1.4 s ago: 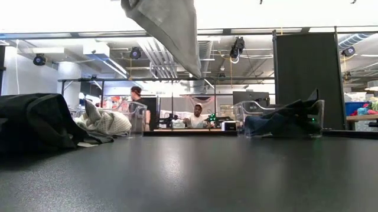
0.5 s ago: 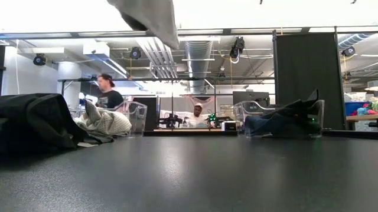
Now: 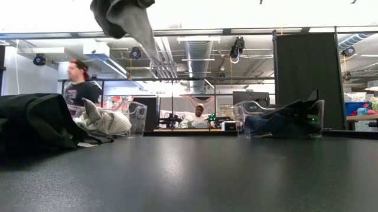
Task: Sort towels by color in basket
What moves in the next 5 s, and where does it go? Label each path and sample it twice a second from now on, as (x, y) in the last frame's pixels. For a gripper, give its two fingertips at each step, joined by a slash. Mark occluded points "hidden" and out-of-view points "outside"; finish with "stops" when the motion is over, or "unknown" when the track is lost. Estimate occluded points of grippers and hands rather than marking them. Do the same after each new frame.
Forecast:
grey towel: (125, 18) (123, 45) (122, 72) (120, 99) (115, 104) (111, 109) (111, 111) stops
left gripper: outside outside outside (123, 84)/(126, 82) (123, 91)/(126, 89) (122, 97)/(126, 95) (119, 102)/(124, 100) (117, 107)/(123, 106) (114, 100)/(123, 99) (114, 83)/(123, 84) (118, 94)/(123, 94)

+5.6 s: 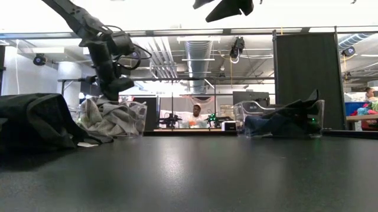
left gripper: (115, 105)/(118, 105) (118, 97)/(121, 97) (124, 85)/(127, 85) (105, 90)/(108, 89) (106, 106)/(109, 105) (105, 107)/(108, 106) (112, 89)/(116, 88) (117, 69)/(121, 67) (106, 65)/(110, 61) (55, 84)/(62, 81) (35, 87)/(48, 84)
right gripper: (206, 21)/(193, 8) (206, 21)/(194, 8) (206, 21)/(194, 8) (206, 22)/(194, 10) (207, 24)/(194, 12) (207, 24)/(194, 12) (201, 25)/(189, 11) (188, 28)/(176, 13) (161, 38)/(156, 26) (169, 44)/(166, 35) (171, 47)/(166, 37)

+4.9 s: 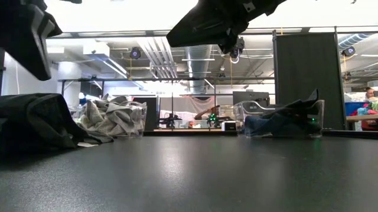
black cloth with white tag: (37, 124) (37, 125) (35, 132) (35, 130) (48, 121) (68, 107) (89, 93) (94, 91) (97, 88) (115, 74) (133, 59)
left gripper: (41, 81)/(51, 78) (11, 113)/(34, 105) (9, 122)/(31, 115) (9, 117)/(22, 113) outside outside outside outside outside outside outside
right gripper: (171, 47)/(167, 37) (171, 49)/(165, 37) (176, 59)/(169, 45) (177, 61)/(170, 47) (177, 52)/(170, 37) (176, 37)/(170, 19) (175, 21)/(169, 2) (180, 56)/(163, 47) (164, 59)/(152, 51) outside outside

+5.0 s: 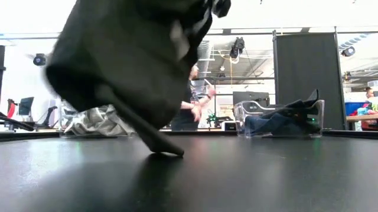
black cloth with white tag: (133, 59) (224, 36) (196, 56) (265, 69) (213, 85) (189, 56) (192, 55) (201, 59) (200, 62) (195, 65) (191, 67)
left gripper: outside outside outside outside (174, 15)/(177, 11) (131, 22)/(133, 17) (142, 28)/(143, 21) (174, 34)/(174, 23) (179, 31)/(179, 21) (177, 26)/(177, 17) (175, 22)/(175, 14)

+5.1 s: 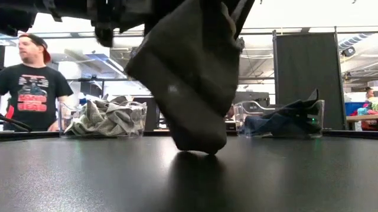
black cloth with white tag: (190, 68) (168, 63) (169, 57) (144, 66) (130, 74) (127, 79) (159, 69) (192, 58) (217, 34) (211, 37) (211, 40)
left gripper: (174, 21)/(174, 13) (159, 12)/(159, 6) (149, 3)/(149, 1) outside outside outside outside (105, 12)/(106, 7) (99, 20)/(109, 15) (136, 6)/(136, 0) (160, 8)/(158, 0)
right gripper: outside outside outside (202, 6)/(201, 0) (187, 14)/(185, 6) (162, 28)/(158, 15) outside outside outside outside outside

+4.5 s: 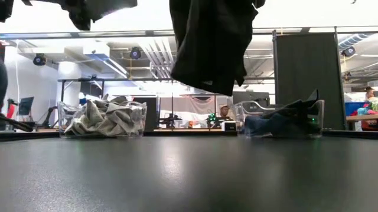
black cloth with white tag: (211, 37) (211, 40) (211, 44) (211, 47) (209, 48) (202, 50) (203, 56) (212, 64) (216, 64) (220, 65) (222, 65)
left gripper: (136, 6)/(136, 0) (160, 8)/(158, 0) (183, 10)/(181, 1) (194, 9)/(193, 2) (198, 7)/(198, 2) outside outside outside outside outside outside

